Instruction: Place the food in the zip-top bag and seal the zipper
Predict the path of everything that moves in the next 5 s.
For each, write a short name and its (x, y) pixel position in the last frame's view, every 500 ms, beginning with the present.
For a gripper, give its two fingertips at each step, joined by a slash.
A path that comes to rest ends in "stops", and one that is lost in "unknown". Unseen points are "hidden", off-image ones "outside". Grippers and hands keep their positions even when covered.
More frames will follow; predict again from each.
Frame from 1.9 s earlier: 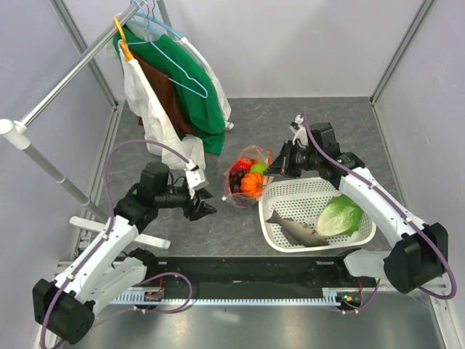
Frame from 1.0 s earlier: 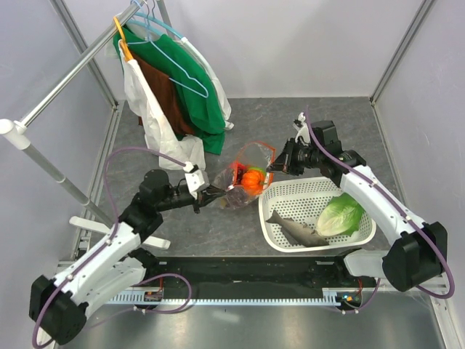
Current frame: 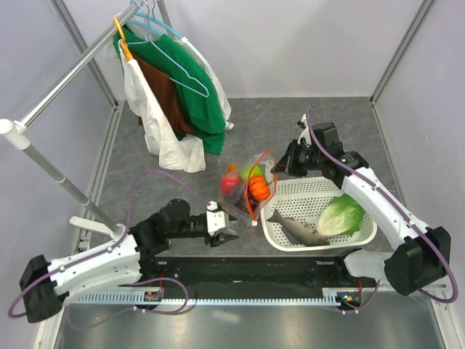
clear zip-top bag of food with orange zipper: (247, 186) (247, 184) (246, 182) (241, 188) (239, 189) (237, 189) (235, 188) stops
robot's left gripper: (237, 219)/(239, 235) (245, 212)/(250, 227) (237, 203)/(237, 203) (224, 202)/(224, 202) (225, 204)/(225, 204) (224, 206)/(224, 206) (220, 197)/(224, 211) (223, 195)/(224, 197) (222, 200)/(222, 200) stops
robot's right gripper: (273, 170)/(273, 170) (271, 173)/(271, 173) (268, 174)/(269, 174) (262, 170)/(276, 161) (243, 198)/(243, 178) (236, 211)/(234, 199) (231, 194)/(231, 194) (230, 194)/(230, 194) (231, 197)/(230, 177) (222, 211)/(217, 195) (221, 201)/(220, 198)

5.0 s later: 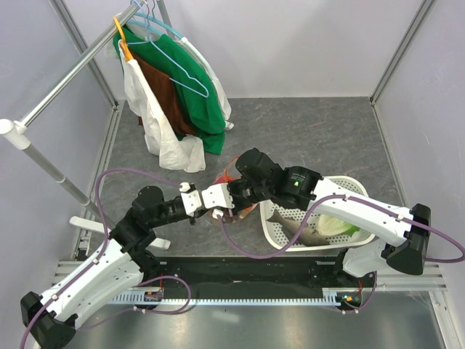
robot's left gripper: (222, 201)/(222, 201) (219, 200)/(219, 200) (217, 198)/(217, 198) (214, 194)/(214, 194) (212, 190)/(212, 190) (210, 188)/(210, 188) (212, 184)/(212, 184) (221, 173)/(229, 194) (236, 176)/(241, 192) (231, 186)/(238, 199) (235, 190)/(237, 193)
robot's right gripper: (221, 201)/(220, 198) (223, 197)/(223, 195) (229, 192)/(229, 191) (241, 184)/(241, 183) (260, 175)/(260, 174) (280, 170)/(280, 169) (292, 170)/(292, 169) (284, 173)/(284, 173) (277, 168)/(277, 168) (271, 165)/(271, 165) (267, 159)/(267, 159)

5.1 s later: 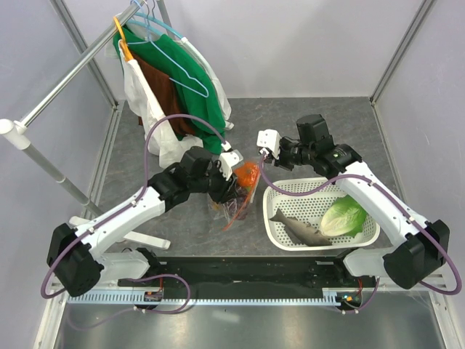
clear zip-top bag of food with orange zipper: (235, 193) (233, 188) (231, 189) (229, 190) (226, 190) (225, 189) (223, 189) (223, 192) (222, 196) (240, 165) (263, 133)
robot's left gripper: (235, 189)/(239, 195) (232, 193)/(226, 213) (240, 196)/(227, 208) (243, 201)/(235, 206) (236, 205)/(232, 207) (235, 205)/(220, 210) (225, 200)/(220, 202) (225, 203)/(225, 203) (234, 188)/(234, 188) (253, 128)/(253, 128) (268, 113)/(268, 113)
robot's right gripper: (266, 158)/(266, 158) (255, 159)/(255, 159) (248, 164)/(248, 164) (239, 165)/(239, 165) (234, 167)/(234, 167) (232, 169)/(232, 169) (226, 169)/(226, 169) (226, 168)/(226, 167) (237, 161)/(242, 135) (292, 111)/(311, 97) (322, 104)/(343, 95)

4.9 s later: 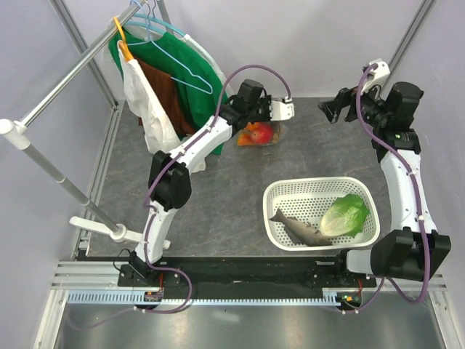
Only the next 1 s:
clear zip-top bag of food with orange zipper: (262, 132) (272, 146) (277, 154)
robot's left gripper: (268, 110)/(268, 110) (285, 166)/(285, 167) (280, 139)/(290, 160)
robot's right gripper: (320, 104)/(342, 95) (327, 116)/(348, 108) (332, 126)/(354, 118)

